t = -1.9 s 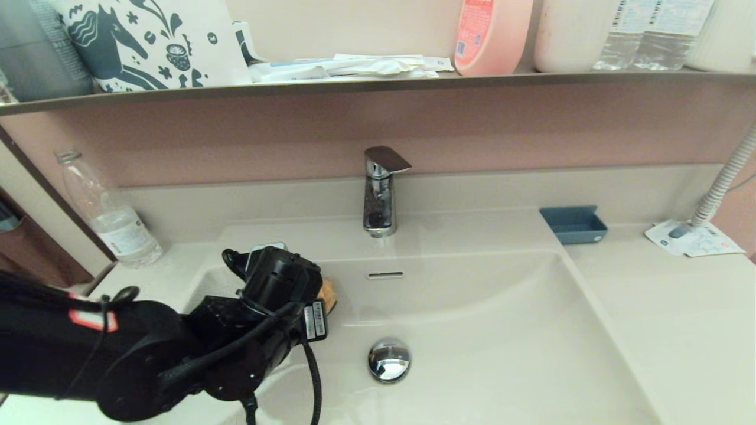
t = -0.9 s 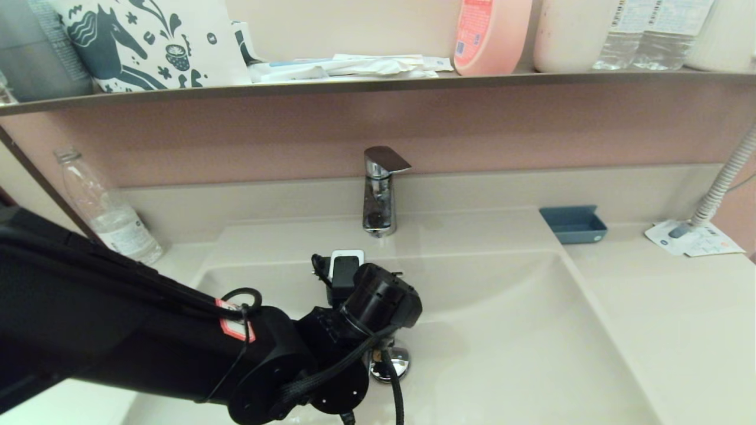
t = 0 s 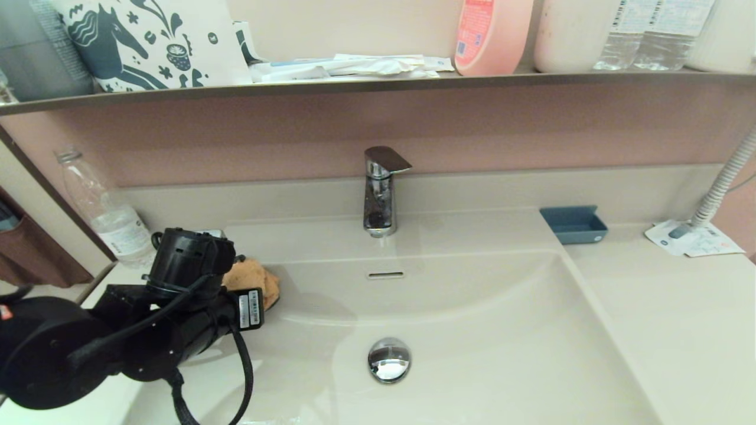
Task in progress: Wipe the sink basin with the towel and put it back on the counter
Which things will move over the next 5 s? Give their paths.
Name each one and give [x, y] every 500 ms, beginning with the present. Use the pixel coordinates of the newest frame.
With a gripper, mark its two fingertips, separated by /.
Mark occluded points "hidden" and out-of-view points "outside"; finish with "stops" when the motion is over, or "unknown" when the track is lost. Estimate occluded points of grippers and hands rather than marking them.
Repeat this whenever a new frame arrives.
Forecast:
orange towel: [246, 290] [285, 283] [276, 249] [304, 232] [334, 234] hidden hidden [269, 233] [258, 232] [306, 230] hidden
robot's left gripper: [237, 302]/[248, 302] [278, 294]/[288, 294] [264, 259]/[275, 259] [294, 239]/[304, 239] [327, 247]/[336, 246] [351, 247]/[360, 246] [316, 261]/[325, 260] [250, 266]/[259, 265] [259, 260]/[268, 259] [319, 254]/[328, 253] [341, 273]/[350, 272]

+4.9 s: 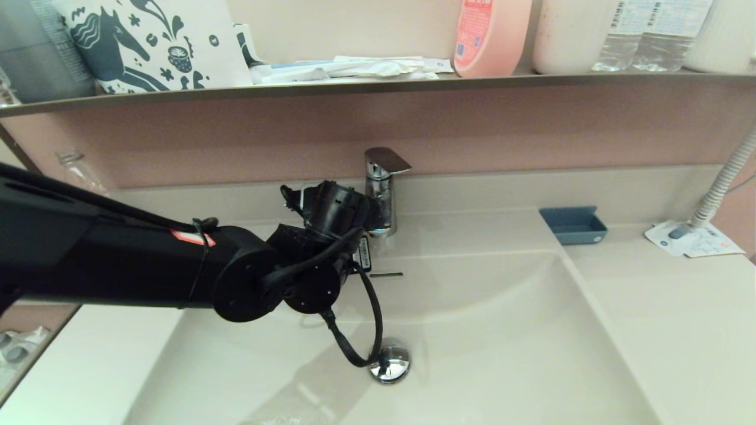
orange towel: hidden [338, 283] [283, 270] [233, 220] [252, 228] [305, 223] [344, 235] [308, 243] [258, 250] [189, 268] [103, 285]
robot's left gripper: [340, 268]/[349, 268] [320, 289]/[328, 288] [270, 284]/[279, 282] [231, 240]/[240, 238] [253, 249]/[261, 247] [314, 244]/[322, 242] [343, 262]/[350, 260] [325, 266]/[333, 264] [247, 264]/[256, 262] [180, 280]/[190, 278] [58, 296]/[75, 294]

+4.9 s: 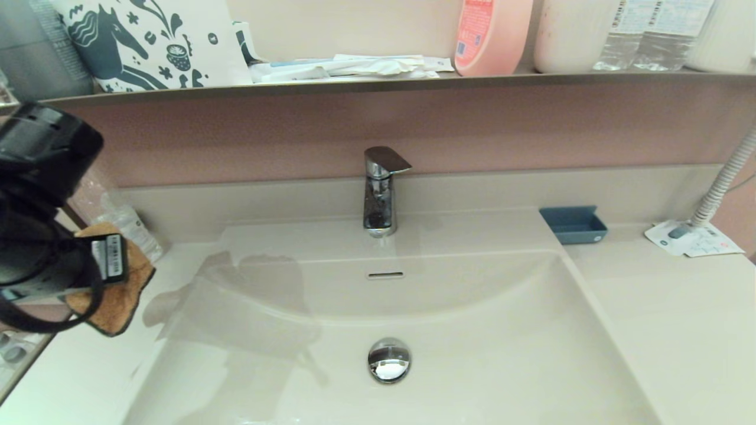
orange towel: [109, 277] [66, 337] [43, 389] [66, 411] stops
robot's left gripper: [83, 287]/[98, 285] outside [0, 417]/[18, 407] outside/[48, 408] outside/[44, 380] [107, 333]/[108, 333] [29, 324]/[31, 323] outside outside outside outside

